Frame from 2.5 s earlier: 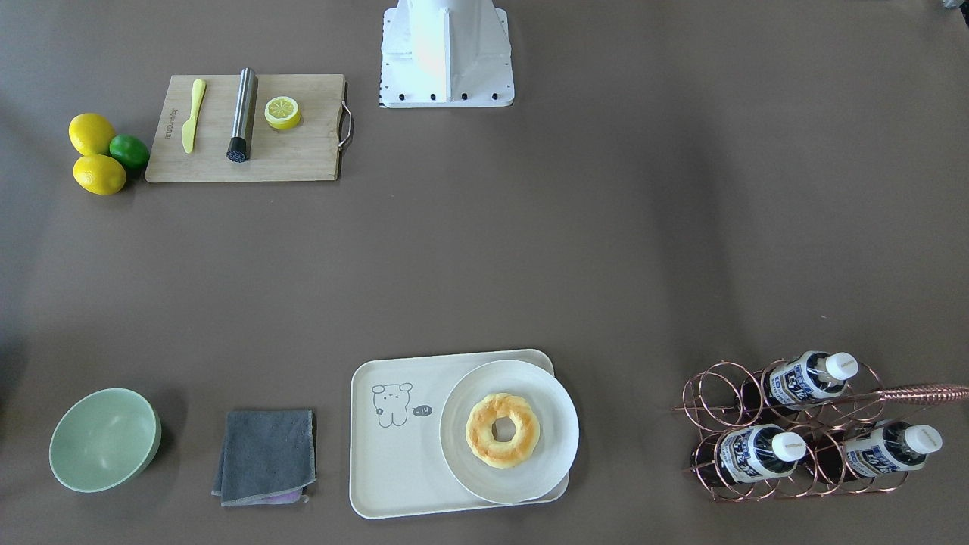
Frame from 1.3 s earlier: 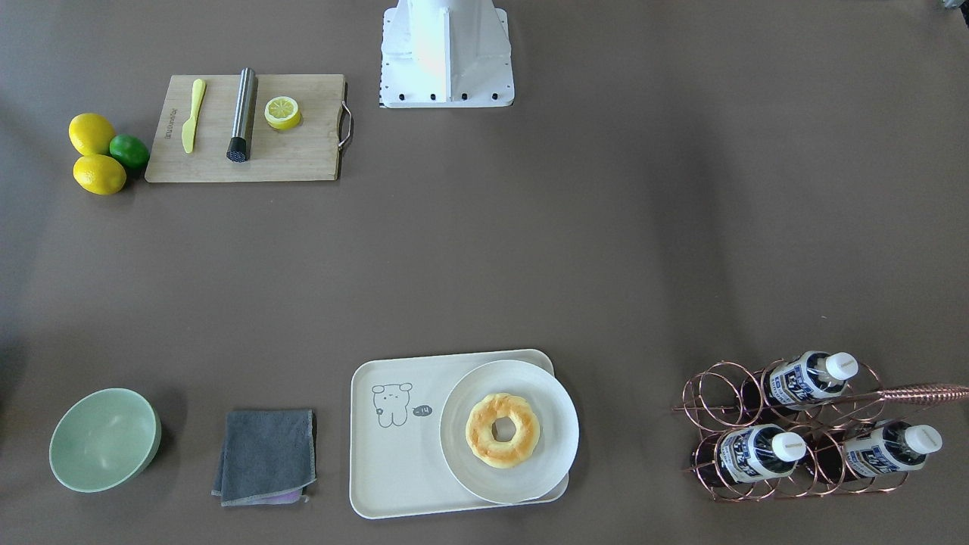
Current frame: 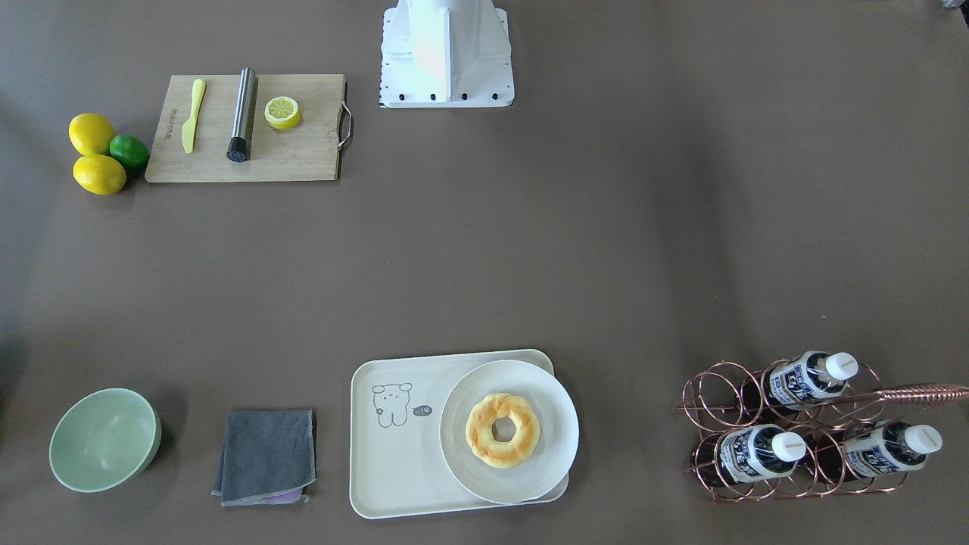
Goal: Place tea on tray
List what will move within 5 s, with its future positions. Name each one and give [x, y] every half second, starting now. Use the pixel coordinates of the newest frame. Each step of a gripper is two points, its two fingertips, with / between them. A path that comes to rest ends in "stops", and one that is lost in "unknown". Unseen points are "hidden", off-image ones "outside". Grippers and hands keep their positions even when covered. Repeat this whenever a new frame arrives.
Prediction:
robot's left gripper: outside outside outside outside outside outside outside/[938, 193] [891, 245]/[831, 229] [861, 277]/[791, 270] [857, 307]/[786, 304] [891, 333]/[816, 328]

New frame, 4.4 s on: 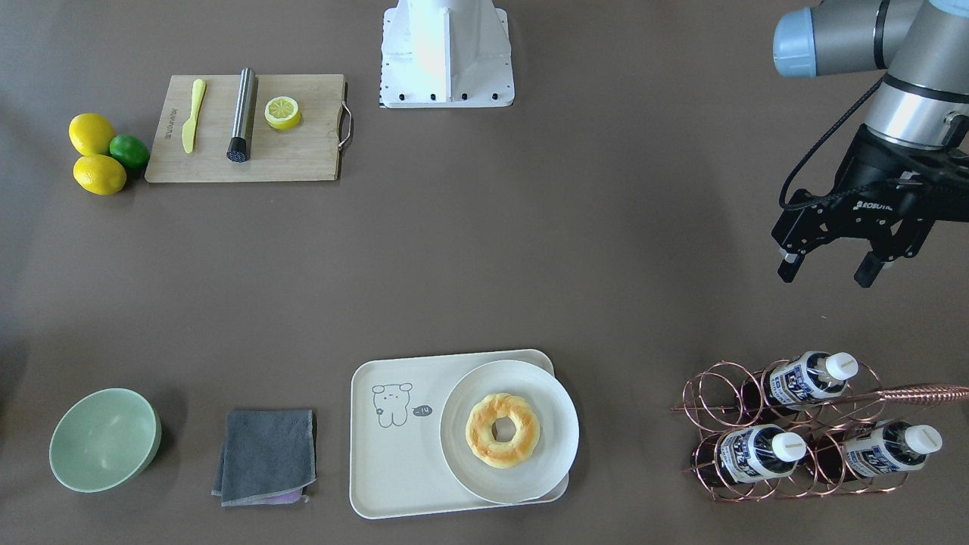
tea bottle with white cap: [792, 383] [792, 383] [792, 383] [792, 383] [792, 383] [792, 383] [795, 383] [802, 381] [810, 380] [840, 361] [878, 334]
robot's left gripper: [856, 301]/[785, 298] [887, 329]/[811, 324] [890, 353]/[820, 347] [881, 377]/[818, 371] [873, 379]/[816, 373] [869, 377]/[815, 371] [864, 376]/[819, 372] [855, 379]/[828, 376] [876, 376]/[848, 372] [904, 367]/[876, 363] outside/[943, 327]

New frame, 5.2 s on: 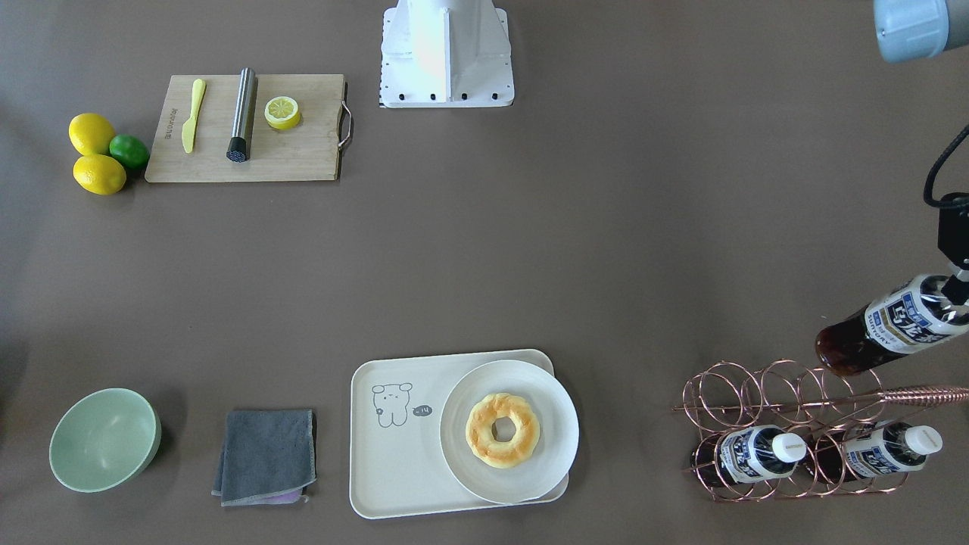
tea bottle with white cap: [893, 324] [820, 262] [734, 207] [579, 194] [523, 196] [467, 198] [447, 204] [449, 208] [454, 208] stops
robot's left gripper: outside/[956, 299] [914, 185]/[878, 182] [713, 167]/[683, 167] [572, 152]/[545, 153] [488, 146]/[464, 147] [462, 164]/[438, 165] [459, 175]/[436, 177] [461, 176]/[438, 178] [467, 179]/[445, 181] [477, 175]/[435, 179] [489, 162]/[424, 165]

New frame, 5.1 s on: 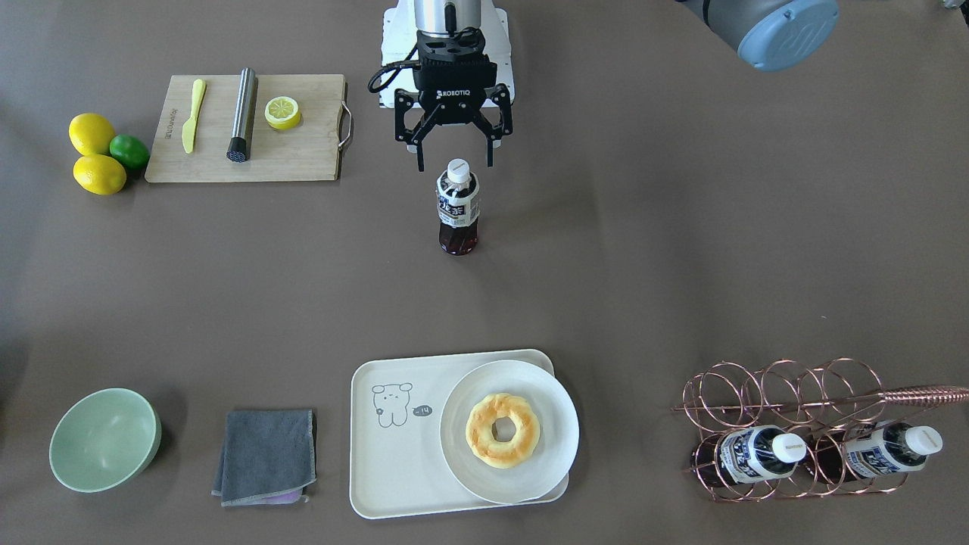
robot's left gripper: [493, 164]/[427, 166] [583, 210]/[510, 212] [784, 276]/[698, 281] outside/[926, 300] outside outside outside outside outside outside outside
robot's right gripper: outside outside outside [1, 281]/outside [229, 252]/[157, 268] [341, 219]/[265, 226] [408, 183]/[334, 180] [452, 152]/[385, 148] [474, 148]/[412, 147] [480, 163]/[423, 166] [479, 173]/[427, 175]

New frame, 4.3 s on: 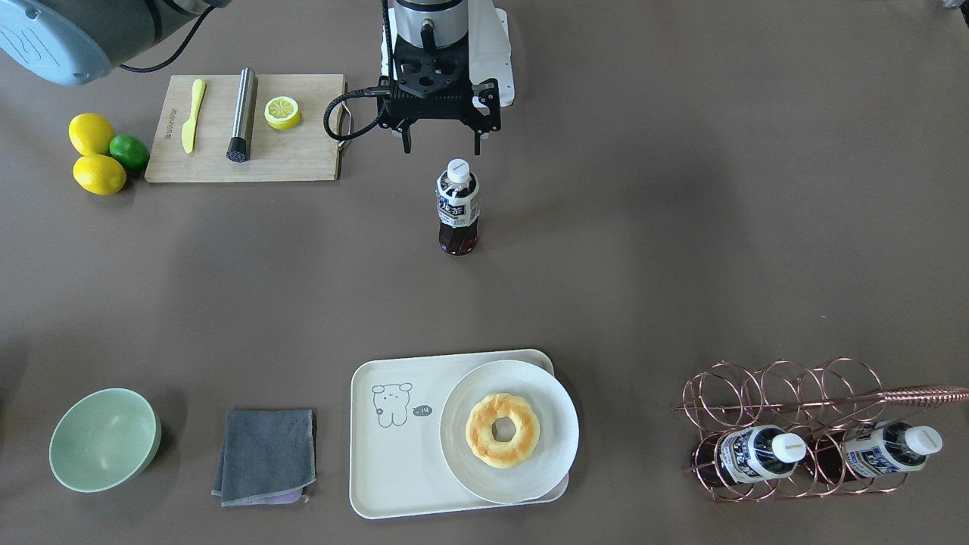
tea bottle with white cap: [457, 209] [457, 209] [457, 209] [457, 210] [456, 212] [430, 243] [399, 319] [370, 411] [380, 418] stops
robot's right gripper: [478, 152]/[417, 154] [480, 171]/[426, 174] [478, 173]/[430, 175] [475, 172]/[435, 174] [465, 176]/[444, 177] [449, 195]/[425, 196] [390, 274]/[363, 274] [371, 381]/[342, 382] [381, 399]/[354, 401] stops

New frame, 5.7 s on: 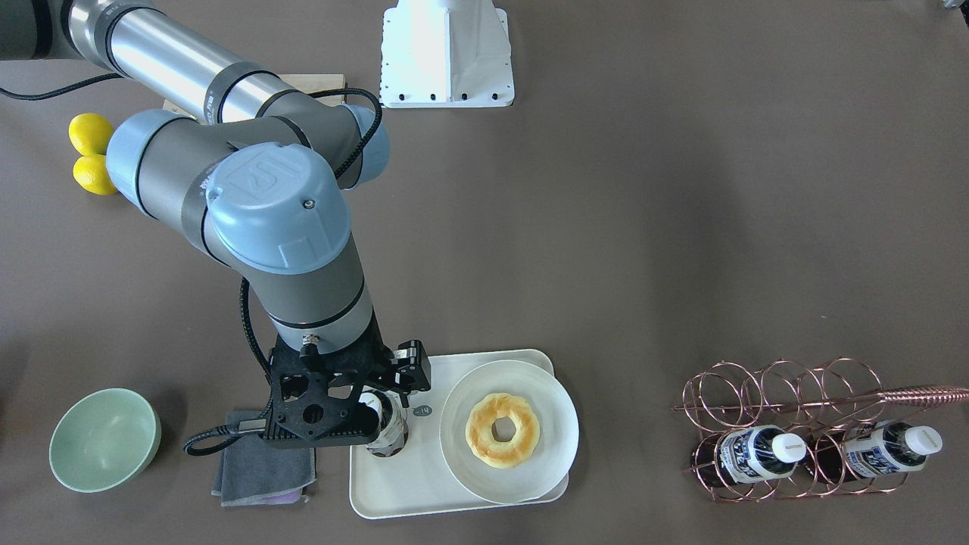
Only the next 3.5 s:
robot's right gripper: [401, 395]/[330, 399] [381, 345]/[295, 349] [148, 276]/[54, 278] outside outside stops

